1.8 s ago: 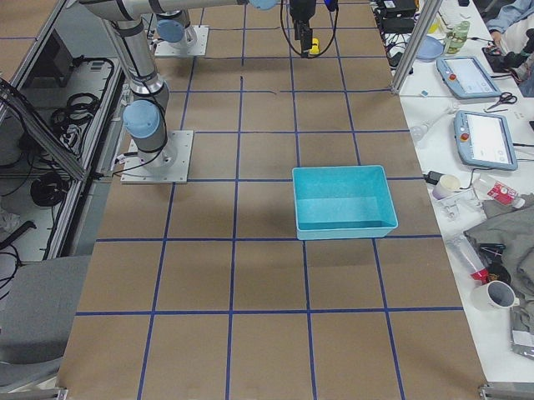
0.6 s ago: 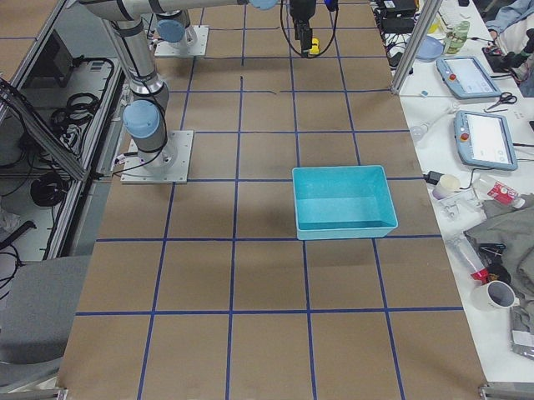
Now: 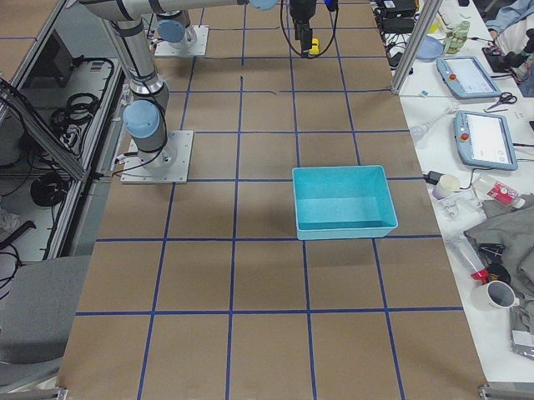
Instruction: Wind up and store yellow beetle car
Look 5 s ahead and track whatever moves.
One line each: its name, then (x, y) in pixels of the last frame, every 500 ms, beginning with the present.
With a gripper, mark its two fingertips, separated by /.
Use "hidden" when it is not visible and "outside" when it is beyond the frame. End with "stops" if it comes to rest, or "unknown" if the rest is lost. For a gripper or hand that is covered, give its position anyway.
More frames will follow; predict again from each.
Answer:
robot's left gripper: outside outside outside outside outside outside/(308, 1) (301, 13)/(317, 16) (308, 27)/(325, 29) (308, 38)/(325, 38) (308, 42)/(324, 42) (315, 43)/(322, 43)

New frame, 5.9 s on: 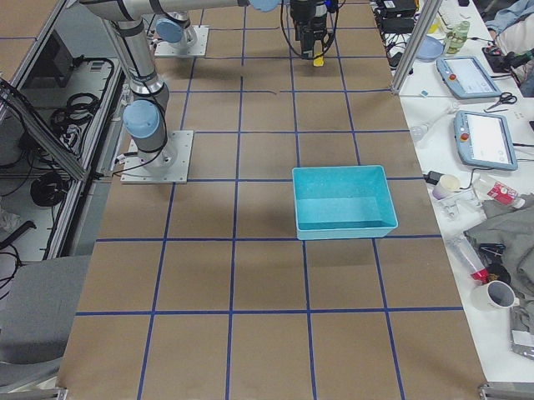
yellow toy beetle car: (318, 58) (317, 61) (318, 60) (319, 55) (318, 47) (317, 39) (315, 37) (314, 38) (312, 38) (309, 69) (306, 105)
robot's left gripper: (316, 55)/(325, 54) (315, 58)/(323, 58) (316, 55)/(324, 55) (317, 50)/(325, 50) (317, 41)/(324, 40) (315, 35)/(323, 35) (314, 29)/(321, 29) (312, 24)/(319, 24) (310, 19)/(325, 18) (314, 9)/(330, 9) outside/(327, 0)

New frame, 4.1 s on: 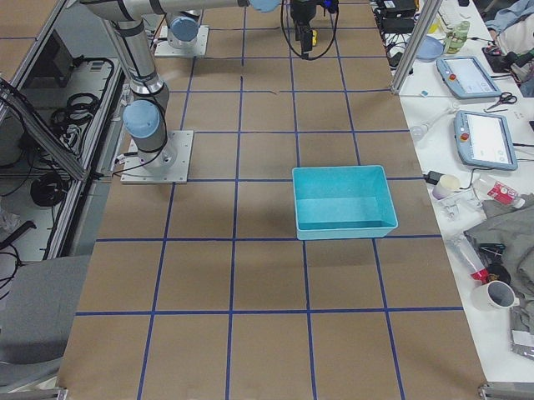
yellow toy beetle car: (312, 38) (309, 73) (305, 111) (303, 149) (302, 160) (302, 168) stops
robot's left gripper: (310, 18)/(326, 17) (314, 8)/(330, 8) outside outside outside outside outside stops
robot's right gripper: (300, 42)/(305, 59) (300, 42)/(305, 59) (300, 42)/(305, 59) (300, 42)/(305, 59) (300, 42)/(305, 59) (300, 42)/(305, 59) (300, 43)/(305, 60) (301, 48)/(307, 66) (307, 79)/(320, 96) (323, 112)/(343, 123) (317, 136)/(341, 141)

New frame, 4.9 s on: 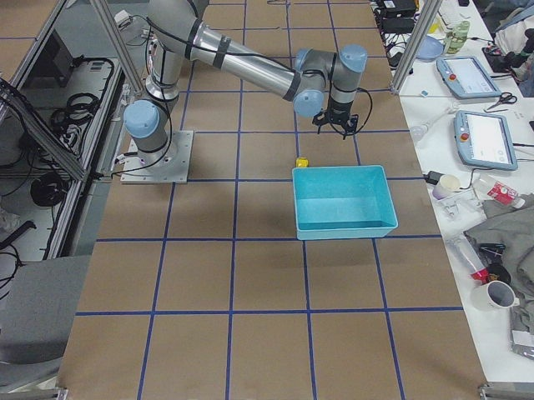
yellow toy beetle car: (302, 168) (302, 168) (302, 168) (302, 167) (305, 162) (307, 156) (319, 141) (332, 168) (345, 196) (343, 201) (339, 203)
robot's right gripper: (320, 132)/(343, 138) (306, 150)/(329, 152) (296, 163)/(319, 165) (294, 162)/(316, 164) (297, 163)/(311, 164) (301, 158)/(311, 159) (316, 129)/(327, 130) (332, 147)/(344, 148) (340, 190)/(351, 190) (337, 195)/(348, 195) (332, 196)/(343, 196)

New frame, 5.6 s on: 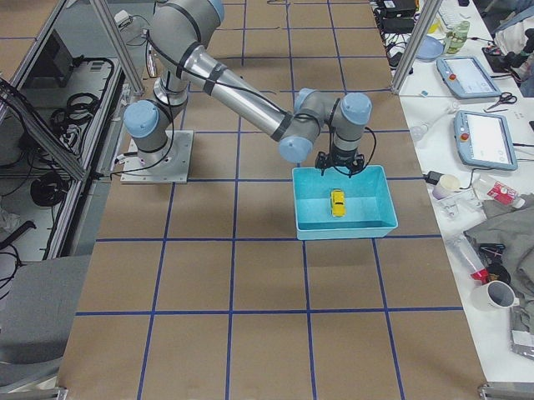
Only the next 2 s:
robot's right gripper: (322, 173)/(348, 176) (318, 113)/(341, 121) (313, 70)/(328, 84) (301, 51)/(303, 68) (296, 48)/(297, 64)

